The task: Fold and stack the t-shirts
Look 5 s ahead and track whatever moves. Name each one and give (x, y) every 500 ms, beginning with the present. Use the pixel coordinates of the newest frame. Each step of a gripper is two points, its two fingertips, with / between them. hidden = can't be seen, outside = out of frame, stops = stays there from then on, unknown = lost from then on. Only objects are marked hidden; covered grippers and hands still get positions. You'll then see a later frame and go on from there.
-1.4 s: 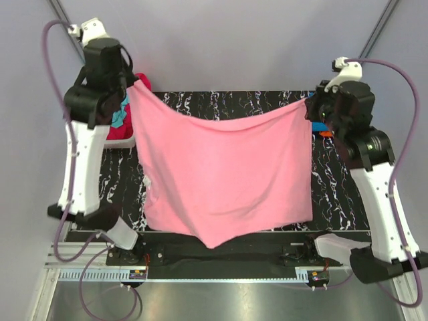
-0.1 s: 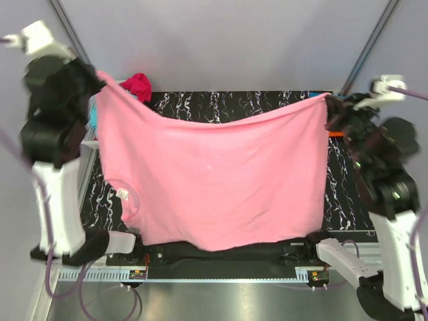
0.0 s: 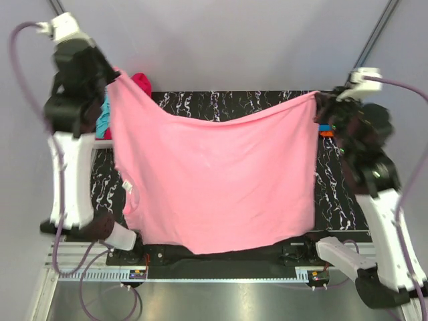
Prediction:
pink t-shirt: (213, 177) (218, 170) (224, 164) (228, 159) (228, 161) (228, 163) (229, 166) (229, 169) stops
robot's left gripper: (104, 63)/(104, 63) (151, 98)/(151, 98) (148, 100)/(148, 100) (148, 109)/(148, 109) (152, 108)/(152, 108) (152, 111)/(152, 111) (149, 120)/(149, 120) (148, 131)/(148, 131) (154, 142)/(154, 142) (155, 151)/(155, 151) (159, 168)/(159, 168)
robot's right gripper: (317, 93)/(317, 93) (279, 117)/(279, 117) (282, 100)/(282, 100) (293, 100)/(293, 100) (289, 106)/(289, 106) (293, 107)/(293, 107) (300, 112)/(300, 112) (303, 122)/(303, 122) (301, 136)/(301, 136) (300, 139)/(303, 140) (299, 142)/(302, 143)

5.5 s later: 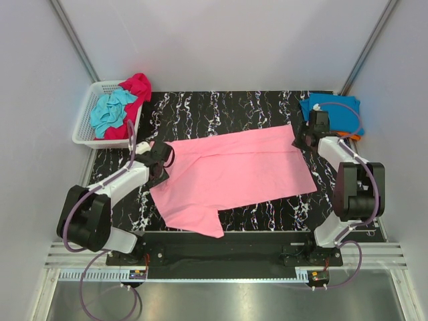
pink t-shirt: (228, 175) (227, 175) (227, 174) (227, 174) (227, 174) (227, 174) (227, 174) (227, 174) (227, 174) (226, 171) (224, 158)
robot's left gripper: (152, 184)/(160, 179) (169, 165)/(176, 161) (171, 155)/(177, 152) (173, 154)/(179, 151) (177, 156)/(177, 156) (179, 155)/(179, 155) (189, 170)/(189, 170) (198, 181)/(205, 181) (188, 183)/(201, 180) (177, 184)/(188, 178) (180, 161)/(188, 155)
robot's right gripper: (292, 144)/(296, 145) (261, 152)/(264, 153) (259, 154)/(262, 154) (259, 155)/(261, 155) (258, 155)/(260, 156) (257, 156)/(259, 156) (266, 150)/(268, 151) (267, 151)/(269, 151) (263, 158)/(272, 160) (261, 163)/(269, 164) (257, 152)/(265, 153)

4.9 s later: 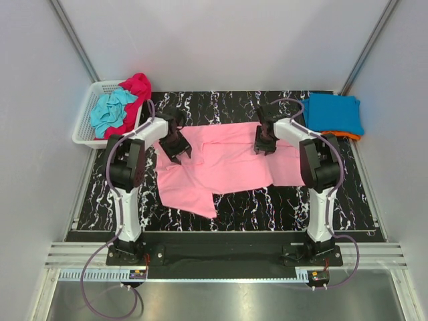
pink t-shirt: (225, 161) (223, 147) (223, 144) stops
robot's left gripper: (180, 164)/(189, 158) (179, 142)/(187, 136) (154, 157)/(166, 149) (155, 186)/(165, 178) (161, 176)/(164, 174) (166, 164)/(166, 164) (192, 150)/(194, 149) (188, 167)/(193, 165) (173, 161)/(183, 157) (167, 167)/(175, 163) (174, 166)/(174, 166)
robot's right gripper: (257, 153)/(265, 154) (255, 141)/(263, 142) (263, 140)/(272, 141) (265, 168)/(273, 169) (263, 167)/(271, 168) (263, 169)/(270, 170) (262, 167)/(268, 168) stops

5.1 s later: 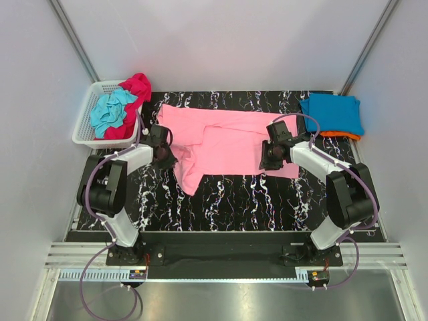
pink t-shirt: (225, 144) (222, 145) (220, 146) (219, 147) (219, 147) (219, 149) (220, 153) (220, 153) (221, 149) stops
robot's left gripper: (173, 166)/(173, 166) (163, 179)/(163, 179) (161, 199)/(161, 199) (162, 201)/(162, 201) (161, 198)/(161, 198) (155, 195)/(155, 195) (145, 196)/(145, 196) (145, 181)/(145, 181) (148, 152)/(148, 152) (147, 136)/(147, 136) (155, 136)/(155, 136)
robot's right gripper: (260, 168)/(265, 168) (271, 167)/(276, 168) (279, 173)/(288, 176) (291, 173)/(299, 178) (291, 174)/(297, 178) (297, 176)/(297, 176) (303, 176)/(303, 176) (304, 166)/(304, 166) (299, 155)/(299, 155) (295, 147)/(295, 147) (294, 129)/(303, 135)

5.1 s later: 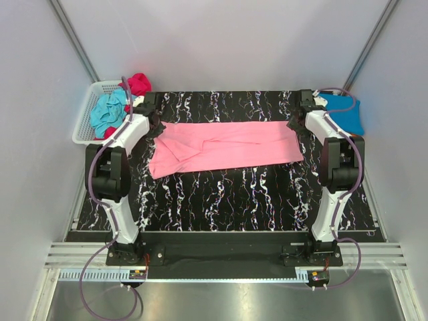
pink t-shirt: (221, 146) (221, 146) (221, 146) (221, 146) (221, 146) (221, 146) (223, 146) (223, 146) (223, 147) (226, 148) (229, 156)
robot's left gripper: (155, 135)/(155, 135) (151, 132)/(163, 123) (175, 153)/(185, 147) (176, 160)/(185, 156) (181, 160)/(181, 160) (181, 141)/(181, 141) (186, 139)/(197, 134) (181, 145)/(193, 139) (176, 162)/(189, 156) (174, 154)/(185, 148) (178, 138)/(189, 130)
robot's right gripper: (294, 129)/(303, 134) (286, 134)/(295, 139) (274, 149)/(284, 153) (275, 151)/(284, 155) (274, 151)/(284, 155) (274, 151)/(283, 155) (273, 149)/(281, 152) (268, 131)/(280, 134) (267, 134)/(278, 135) (270, 145)/(281, 147) (261, 173)/(273, 174)

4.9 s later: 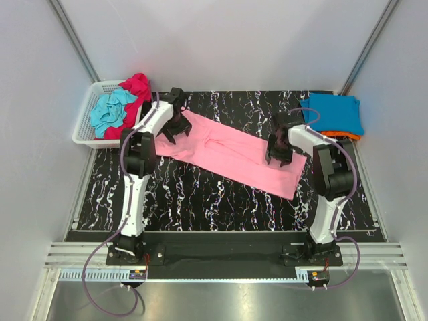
pink t-shirt: (231, 154) (224, 159) (222, 160) (222, 160) (223, 160) (223, 160) (226, 158) (233, 150) stops
robot's left gripper: (175, 143)/(186, 135) (188, 128)/(199, 118) (185, 119)/(198, 109) (193, 160)/(208, 152) (220, 170)/(233, 163) (236, 187)/(250, 182) (234, 202)/(249, 199) (215, 209)/(232, 206) (212, 206)/(228, 204) (232, 208)/(248, 205) (241, 208)/(257, 206)
robot's right gripper: (268, 163)/(281, 165) (242, 190)/(254, 190) (240, 170)/(256, 170) (222, 132)/(233, 132) (206, 128)/(212, 128) (204, 129)/(211, 129) (210, 122)/(217, 123) (225, 114)/(232, 116) stops

